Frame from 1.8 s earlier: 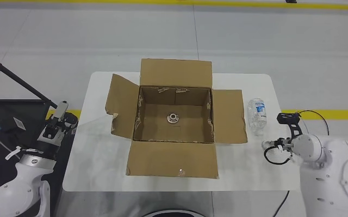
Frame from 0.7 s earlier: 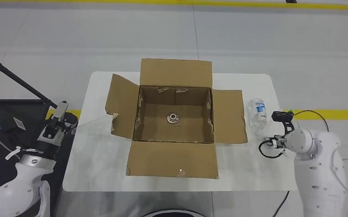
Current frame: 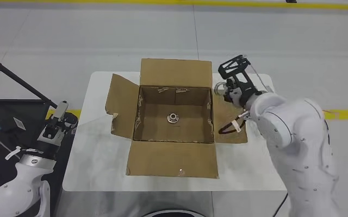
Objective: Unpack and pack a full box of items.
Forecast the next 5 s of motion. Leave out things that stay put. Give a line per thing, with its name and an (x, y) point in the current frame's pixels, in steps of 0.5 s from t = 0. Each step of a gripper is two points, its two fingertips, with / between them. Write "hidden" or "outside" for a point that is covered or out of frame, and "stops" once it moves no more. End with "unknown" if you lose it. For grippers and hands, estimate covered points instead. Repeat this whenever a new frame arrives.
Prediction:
metal ring: (221, 89) (183, 115) (181, 127) stops
clear plastic water bottle: (257, 116) (257, 116) (257, 116) (257, 116) (257, 116) (257, 116) (258, 111) (261, 100) (240, 103) (212, 109) (185, 116)
robot's right gripper: (224, 85)/(225, 85) (182, 115)/(183, 115) (181, 125)/(182, 124) (176, 126)/(187, 115) (201, 105)/(234, 81) (259, 103)/(297, 99) (248, 116)/(276, 114) (256, 107)/(264, 106) (233, 70)/(244, 65) (178, 110)/(185, 103) (186, 115)/(192, 110)

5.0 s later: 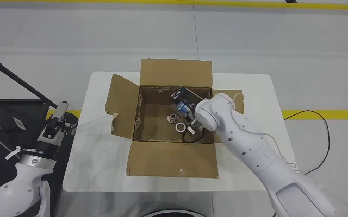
robot's left gripper: (69, 115)/(63, 102) (69, 115)/(63, 102) (92, 122)/(93, 115) (119, 128)/(124, 128) (139, 130)/(150, 131) (146, 129)/(158, 124) (144, 129)/(156, 122) (143, 129)/(155, 122) (143, 128)/(154, 122) (141, 125)/(151, 119) (112, 131)/(113, 124)
robot's right gripper: (186, 115)/(192, 110) (182, 120)/(194, 109) (174, 117)/(195, 97) (196, 111)/(228, 88) (210, 107)/(242, 90) (231, 115)/(256, 107) (227, 120)/(246, 112) (228, 114)/(244, 110) (226, 115)/(234, 109) (197, 117)/(205, 101) (172, 126)/(186, 106)

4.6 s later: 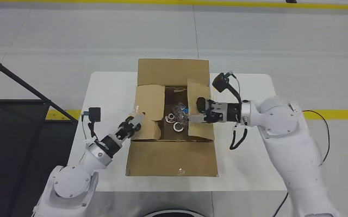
robot's left gripper: (135, 121)/(143, 113) (113, 143)/(113, 139) (129, 172)/(124, 168) (131, 165)/(116, 154) (134, 143)/(118, 128) (141, 126)/(134, 108) (143, 124)/(140, 105) (146, 123)/(146, 106) (148, 122)/(150, 106) (135, 112)/(134, 96) (100, 111)/(97, 94)
robot's right gripper: (188, 120)/(197, 103) (171, 126)/(186, 107) (171, 125)/(187, 105) (175, 115)/(194, 97) (196, 83)/(216, 79) (201, 69)/(216, 74) (199, 68)/(206, 73) (203, 75)/(201, 74) (205, 101)/(202, 101) (199, 96)/(198, 104) (200, 99)/(199, 108)

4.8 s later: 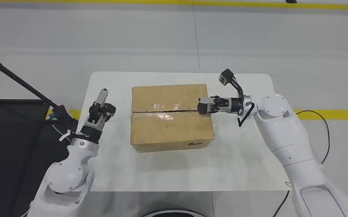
clear tape strip: (108, 120) (108, 120) (108, 120) (108, 120) (106, 114) (106, 104) (118, 95) (134, 88) (148, 90) (151, 98) (147, 98)
robot's left gripper: (109, 106)/(105, 90) (101, 111)/(97, 94) (110, 139)/(108, 121) (115, 128)/(107, 109) (96, 113)/(87, 96) (82, 92)/(75, 76) (102, 77)/(103, 62) (122, 75)/(126, 60) (146, 74)/(153, 59) (93, 63)/(71, 44) (42, 86)/outside
robot's right gripper: (199, 99)/(199, 107) (200, 99)/(199, 108) (200, 99)/(199, 108) (200, 99)/(199, 108) (200, 99)/(199, 108) (200, 95)/(199, 102) (211, 92)/(208, 99) (216, 94)/(211, 101) (217, 94)/(213, 101) (195, 94)/(203, 94) (180, 78)/(201, 75)

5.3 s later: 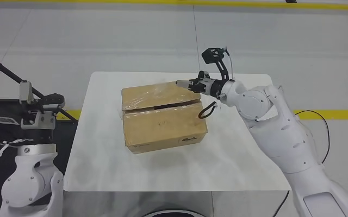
clear tape strip: (145, 98) (145, 98) (145, 98) (145, 98) (145, 98) (146, 98) (146, 98) (148, 100) (151, 103) stops
robot's left gripper: (56, 97)/(22, 82) (72, 107)/(47, 93) (78, 110)/(56, 96) (82, 112)/(61, 99) (82, 113)/(60, 99) (83, 112)/(61, 99) (90, 109)/(71, 95) (105, 106)/(91, 93) (117, 104)/(105, 91) (108, 102)/(85, 86) (126, 100)/(118, 83)
robot's right gripper: (176, 83)/(199, 76) (163, 92)/(187, 75) (160, 90)/(185, 75) (152, 88)/(172, 69) (157, 86)/(166, 78) (161, 79)/(162, 77) (165, 81)/(165, 81) (173, 90)/(174, 90) (178, 94)/(178, 94) stops

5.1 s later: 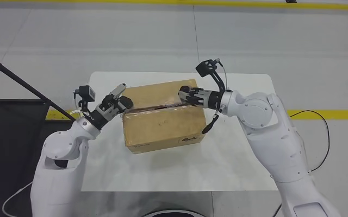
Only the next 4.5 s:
robot's left gripper: (129, 101)/(123, 84) (135, 105)/(133, 89) (135, 106)/(133, 90) (137, 108)/(135, 92) (137, 108)/(136, 91) (138, 107)/(137, 90) (140, 107)/(139, 90) stops
robot's right gripper: (177, 93)/(177, 93) (177, 94)/(182, 92) (178, 94)/(188, 91) (182, 94)/(196, 90) (187, 90)/(201, 88) (190, 87)/(205, 84) (167, 101)/(190, 84) (173, 104)/(192, 89) (182, 101)/(202, 88) (186, 98)/(210, 87)

